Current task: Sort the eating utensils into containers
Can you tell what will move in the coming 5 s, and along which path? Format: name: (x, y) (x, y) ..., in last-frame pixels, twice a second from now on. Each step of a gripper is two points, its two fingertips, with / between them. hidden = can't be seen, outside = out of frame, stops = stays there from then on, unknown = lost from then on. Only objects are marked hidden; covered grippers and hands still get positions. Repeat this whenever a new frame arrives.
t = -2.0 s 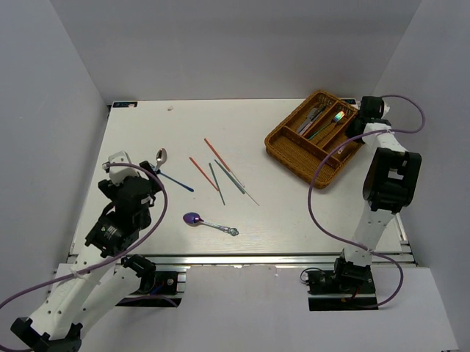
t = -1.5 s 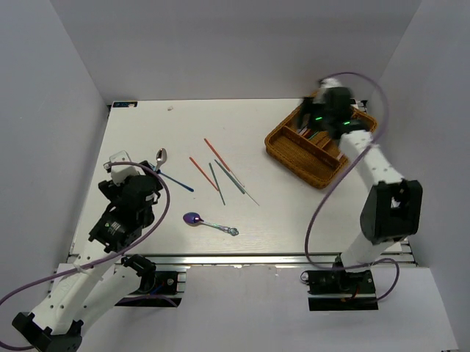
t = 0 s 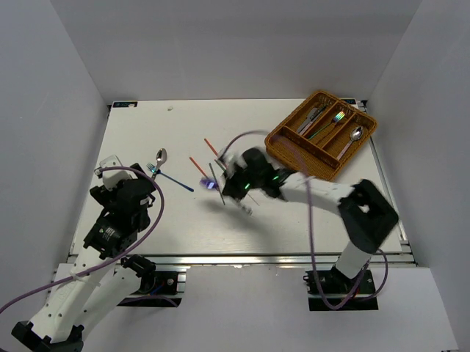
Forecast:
purple spoon with ornate handle: (226, 196) (351, 127) (350, 142) (346, 141) hidden (346, 141) stops
silver spoon with dark handle: (155, 172) (155, 172) (155, 172) (155, 172) (155, 172) (155, 172) (154, 171) (163, 164) (197, 149) (241, 146) (251, 149)
robot's left gripper: (112, 189)/(138, 175) (115, 187)/(141, 174) (125, 183)/(152, 173) (134, 177)/(160, 170) (145, 177)/(161, 172) (146, 182)/(160, 178) (149, 182)/(154, 181) (161, 176)/(163, 176) (203, 155)/(205, 155) (242, 161)/(244, 161) (248, 164)/(250, 164)
robot's right gripper: (223, 193)/(223, 193) (358, 117)/(358, 117) (354, 135)/(357, 137) (339, 119)/(355, 130) (292, 149)/(307, 153) (288, 148)/(302, 149) (286, 149)/(301, 150) (287, 148)/(302, 150) (281, 151)/(292, 152) (238, 152)/(255, 152) (243, 146)/(243, 146)

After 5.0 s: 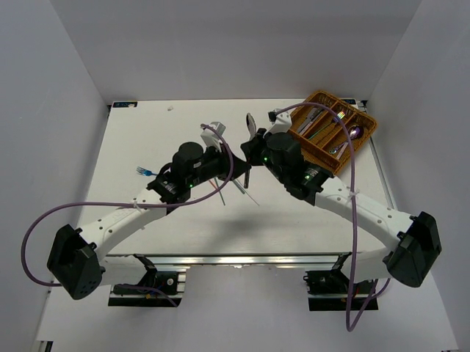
silver spoon with dark handle: (249, 150) (341, 124) (349, 139) (347, 141) (345, 141) (345, 142) hidden (345, 142) stops
robot's left gripper: (249, 164)/(250, 165) (202, 157)/(227, 158) (172, 178)/(198, 178) (166, 177)/(193, 176) (163, 169)/(188, 161) (163, 167)/(179, 152) (151, 177)/(165, 162) (151, 182)/(164, 167) (147, 178)/(161, 161) (148, 180)/(163, 164) (151, 182)/(165, 166)
robot's right gripper: (243, 145)/(243, 145) (339, 119)/(340, 119) (360, 129)/(361, 129) (353, 130)/(359, 135) (349, 115)/(366, 127) (308, 134)/(327, 142) (306, 130)/(326, 136) (309, 127)/(329, 134) (326, 121)/(346, 132) (324, 113)/(342, 124) (322, 113)/(340, 124)

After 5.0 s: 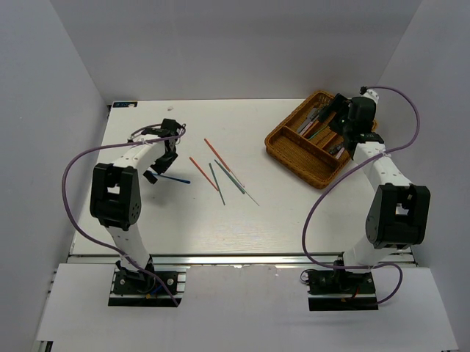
blue fork: (163, 176) (163, 176) (163, 176) (170, 176) (196, 166) (233, 151) (239, 152) (259, 146) (332, 129) stops
robot's left gripper: (151, 182)/(165, 166) (155, 185)/(169, 170) (151, 190)/(163, 174) (160, 179)/(160, 179) (200, 139)/(200, 139) (235, 148)/(235, 148) (238, 148)/(238, 148) (218, 150)/(235, 144) (187, 153)/(209, 149) (184, 157)/(207, 153) (169, 156)/(193, 150)
robot's right gripper: (322, 113)/(340, 124) (326, 104)/(345, 115) (320, 105)/(338, 115) (310, 107)/(326, 116) (254, 121)/(267, 122) (223, 124)/(242, 123) (233, 132)/(233, 132) (267, 122)/(267, 122) (359, 104)/(359, 104) (346, 103)/(354, 109) (334, 89)/(353, 98)

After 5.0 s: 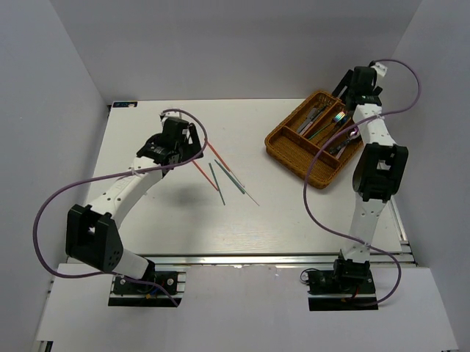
robot's left gripper: (173, 157)/(197, 151) (139, 171)/(162, 161) (130, 174)/(152, 161) (136, 173)/(157, 161) (138, 174)/(159, 162) (139, 174)/(161, 162) (140, 173)/(162, 162) (142, 174)/(164, 163) stops
robot's right gripper: (339, 92)/(357, 103) (246, 130)/(268, 124) (226, 172)/(232, 168) (225, 163)/(227, 162) (230, 166)/(232, 165) (237, 173)/(241, 170) (235, 170)/(238, 168) (228, 170)/(230, 168) (230, 173)/(232, 171) (232, 175)/(238, 171) (222, 166)/(226, 164)

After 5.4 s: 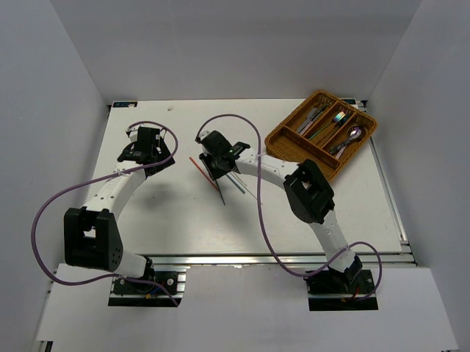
green chopstick: (217, 184) (218, 184) (219, 183) (233, 178) (269, 161) (296, 152) (296, 158) stops
orange chopstick: (203, 174) (203, 174) (203, 174) (203, 174) (203, 174) (203, 174) (203, 174) (204, 173) (204, 172) (202, 179) (258, 148)
robot's left gripper: (145, 173)/(166, 163) (145, 174)/(167, 163) (145, 174)/(167, 163) (145, 173)/(167, 163) (146, 174)/(168, 164) (146, 174)/(168, 164) (141, 177)/(163, 165) (129, 173)/(150, 159) (131, 173)/(152, 160) stops
robot's right gripper: (212, 176)/(216, 174) (212, 176)/(216, 174) (212, 177)/(216, 175) (216, 173)/(216, 173) (284, 113)/(284, 113) (290, 152)/(295, 148) (226, 148)/(241, 136) (191, 174)/(205, 162) (197, 169)/(200, 166) (196, 178)/(196, 178) (260, 129)/(260, 129)

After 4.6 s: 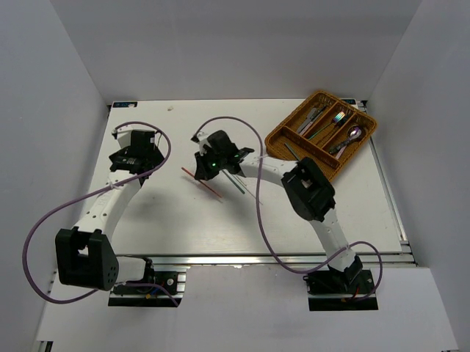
orange chopstick: (201, 183) (275, 137) (304, 153) stops
white chopstick: (242, 184) (242, 184) (242, 184) (242, 184) (242, 184) (242, 184) (242, 184) (241, 181) (241, 168) (287, 143) (300, 152)
robot's left gripper: (131, 172)/(152, 159) (133, 171)/(154, 158) (137, 171)/(158, 158) (137, 171)/(159, 159) (138, 171)/(159, 159) (139, 171)/(161, 159) (140, 171)/(162, 159) (140, 171)/(162, 159) (140, 171)/(162, 159) (142, 170)/(164, 159) (145, 172)/(167, 161)
robot's right gripper: (196, 176)/(196, 176) (270, 132)/(270, 132) (290, 150)/(305, 141) (236, 153)/(243, 146) (243, 180)/(248, 177) (247, 188)/(251, 185) (247, 192)/(250, 190) (248, 191)/(248, 191) (247, 173)/(247, 173) (302, 149)/(302, 149) (307, 153)/(319, 146)

